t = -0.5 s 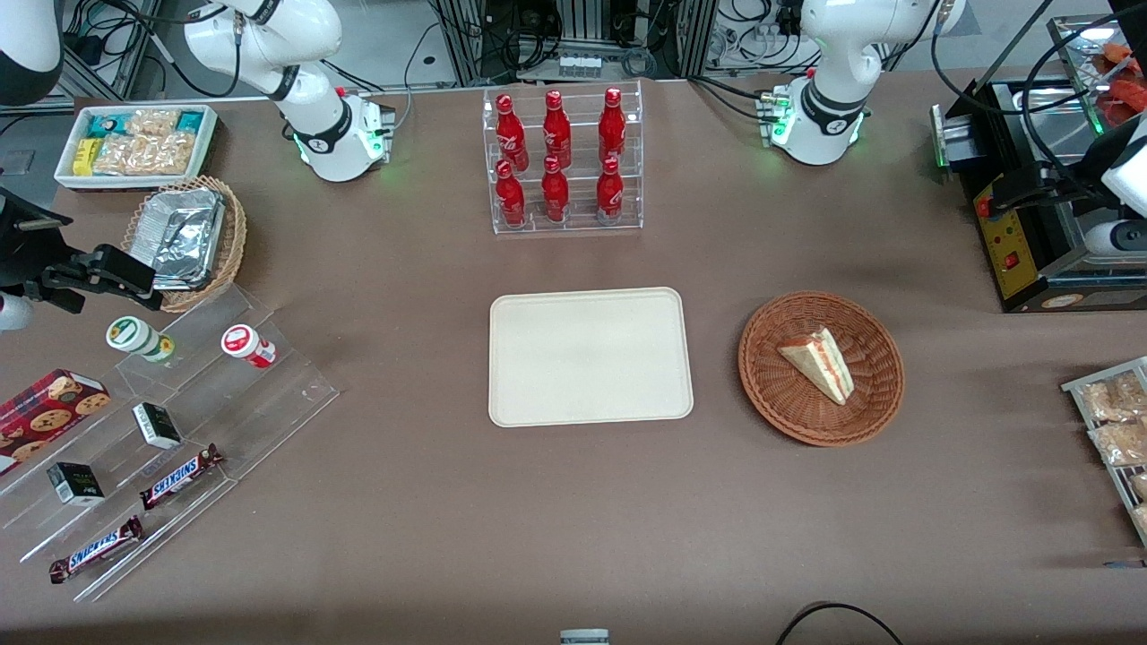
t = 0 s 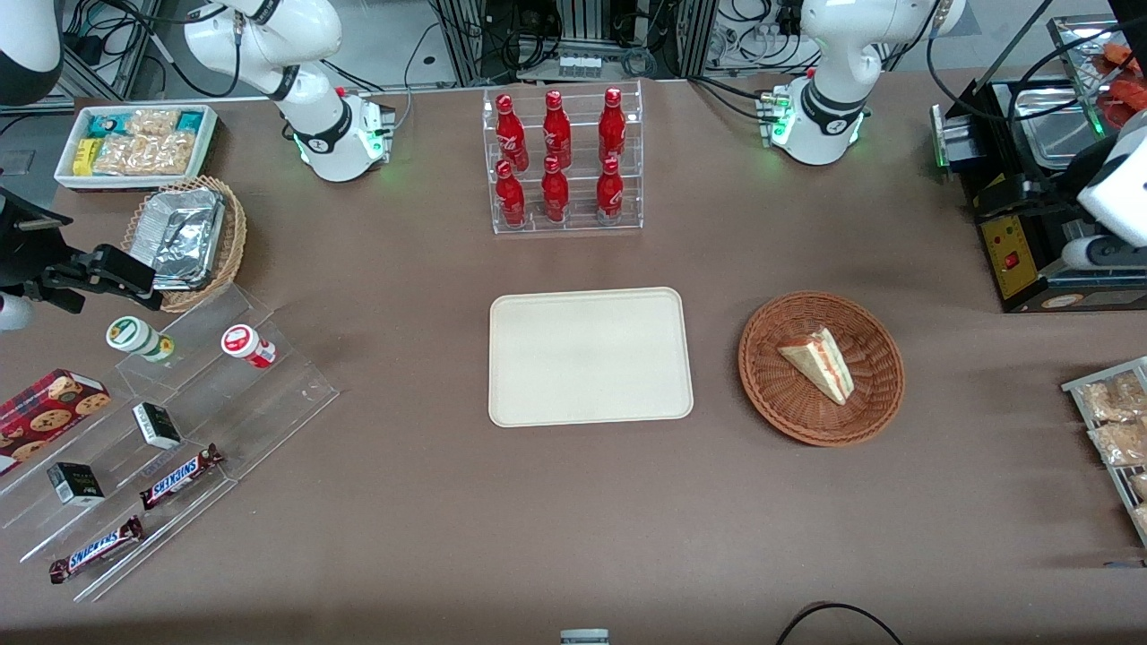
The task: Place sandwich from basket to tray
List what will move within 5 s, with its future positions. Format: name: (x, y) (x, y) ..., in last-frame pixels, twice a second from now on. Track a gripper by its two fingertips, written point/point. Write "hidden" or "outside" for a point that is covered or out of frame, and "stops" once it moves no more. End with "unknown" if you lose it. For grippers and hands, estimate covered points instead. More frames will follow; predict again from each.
triangular sandwich: (819, 364) (819, 364) (819, 364) (819, 364) (819, 364) (819, 364) (819, 364) (819, 369) (837, 356) (784, 350) (698, 352)
gripper: (979, 217)/(1054, 216) (931, 256)/(998, 257) (870, 297)/(930, 300) (842, 326)/(894, 311) (824, 351)/(861, 320) (808, 361)/(836, 324) (803, 366)/(831, 329) (807, 363)/(822, 343) (831, 347)/(839, 336) (785, 331)/(792, 326) (690, 325)/(698, 323)

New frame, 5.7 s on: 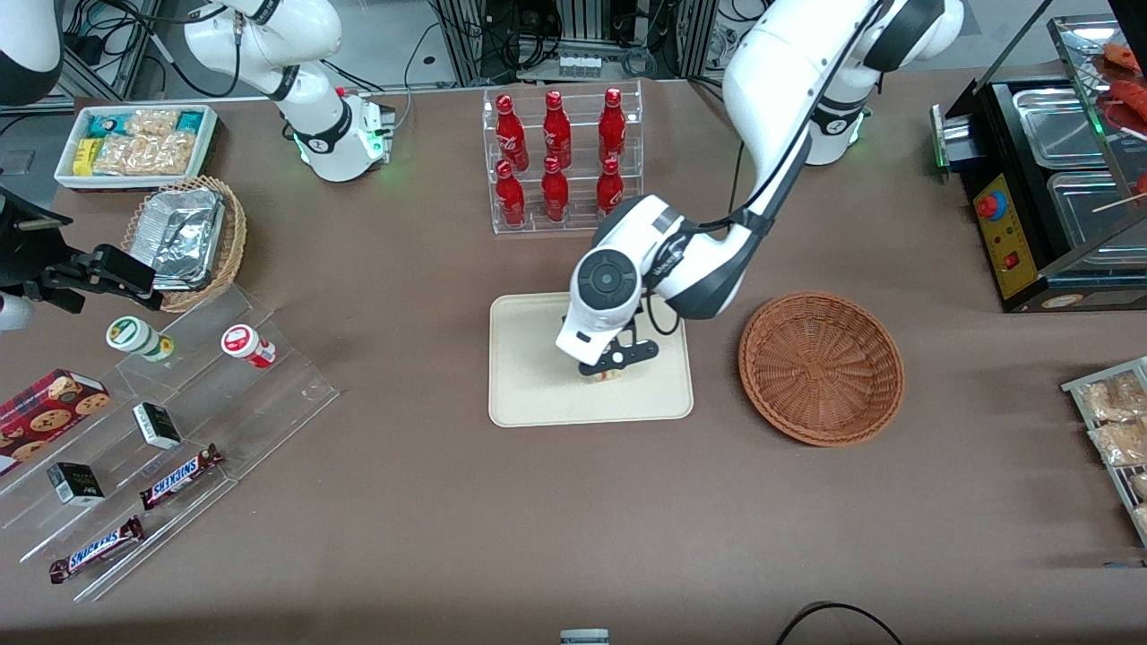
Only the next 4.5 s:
gripper: (600, 324)/(607, 322) (584, 325)/(591, 323) (585, 338)/(593, 336) (569, 344)/(601, 334) (567, 326)/(618, 311) (660, 326)/(716, 307) (781, 320)/(842, 309) (839, 295)/(903, 287) (917, 251)/(987, 243) (957, 210)/(1030, 199)

